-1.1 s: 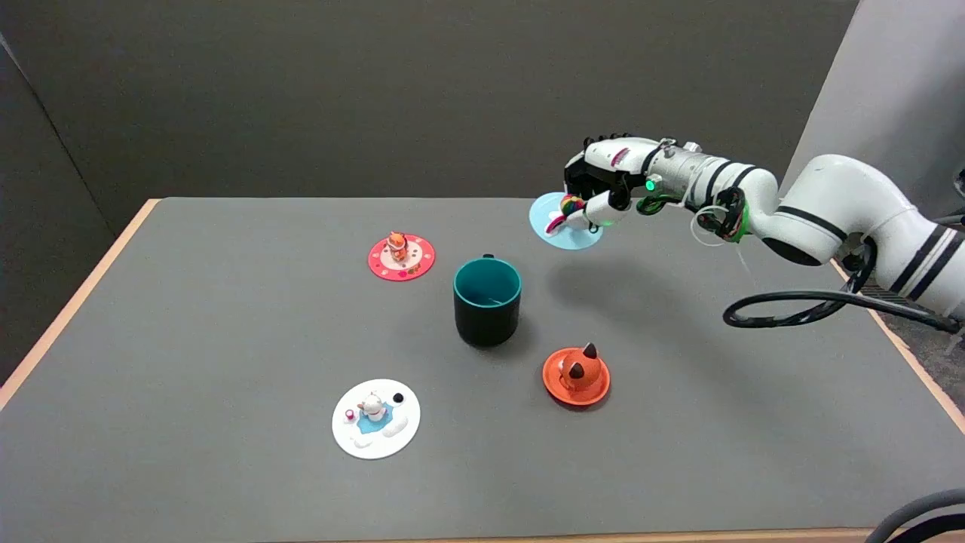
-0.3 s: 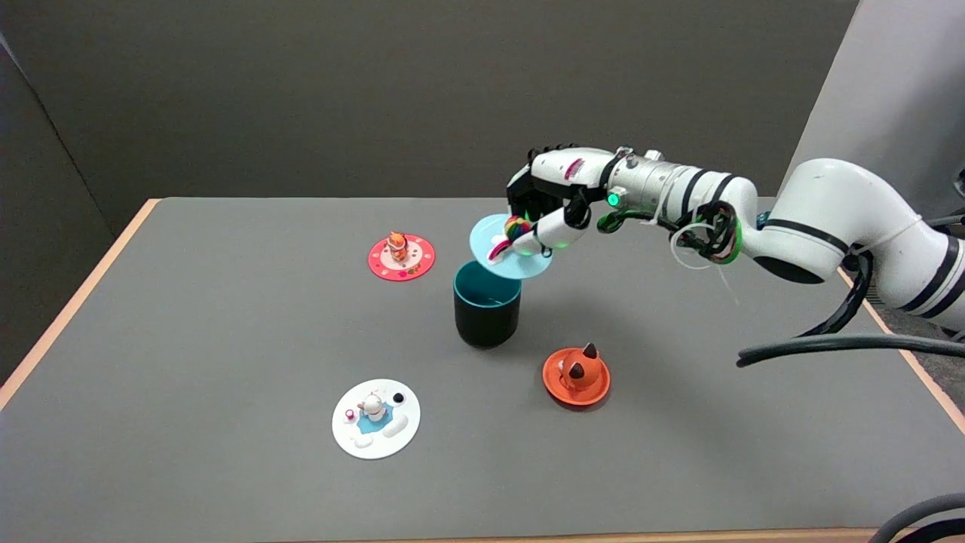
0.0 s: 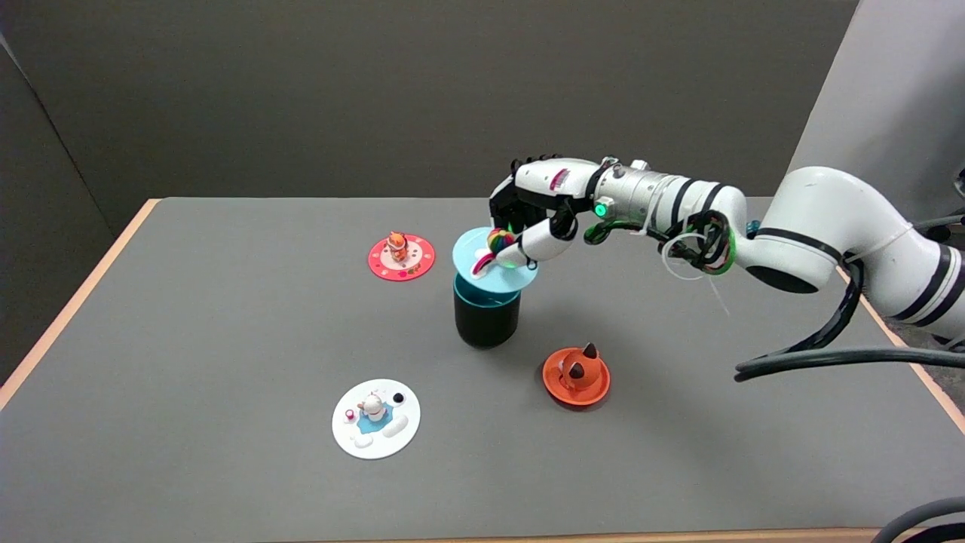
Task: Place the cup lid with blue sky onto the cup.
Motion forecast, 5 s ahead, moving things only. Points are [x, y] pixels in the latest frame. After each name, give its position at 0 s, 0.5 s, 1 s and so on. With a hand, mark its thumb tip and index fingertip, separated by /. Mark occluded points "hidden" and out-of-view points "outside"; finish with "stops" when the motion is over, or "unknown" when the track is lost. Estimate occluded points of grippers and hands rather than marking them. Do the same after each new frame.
light blue lid with rainbow balloon: [495, 258] [476, 271] [477, 275] [481, 275] [483, 274] [487, 273] [490, 273] [490, 273] stops
white robot hand: [501, 258]/[501, 232] [480, 271]/[481, 244] [480, 275]/[479, 249] [484, 275]/[482, 249] [487, 274]/[485, 249] [492, 273]/[487, 249] [496, 271]/[490, 249] stops

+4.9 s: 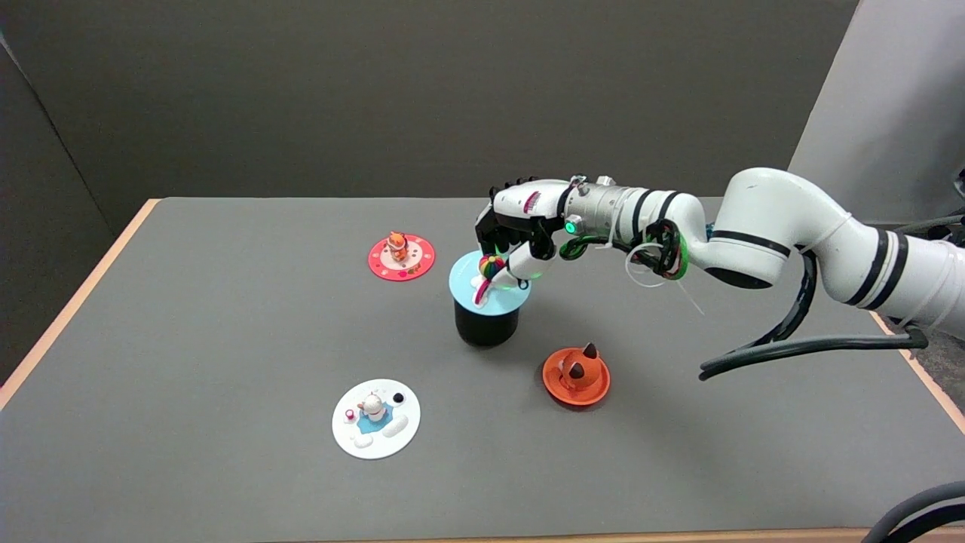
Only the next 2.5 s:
white robot hand: [496, 279]/[488, 255] [498, 279]/[484, 255] [495, 272]/[476, 241] [498, 256]/[477, 220] [521, 199]/[510, 166] [544, 142]/[543, 112]

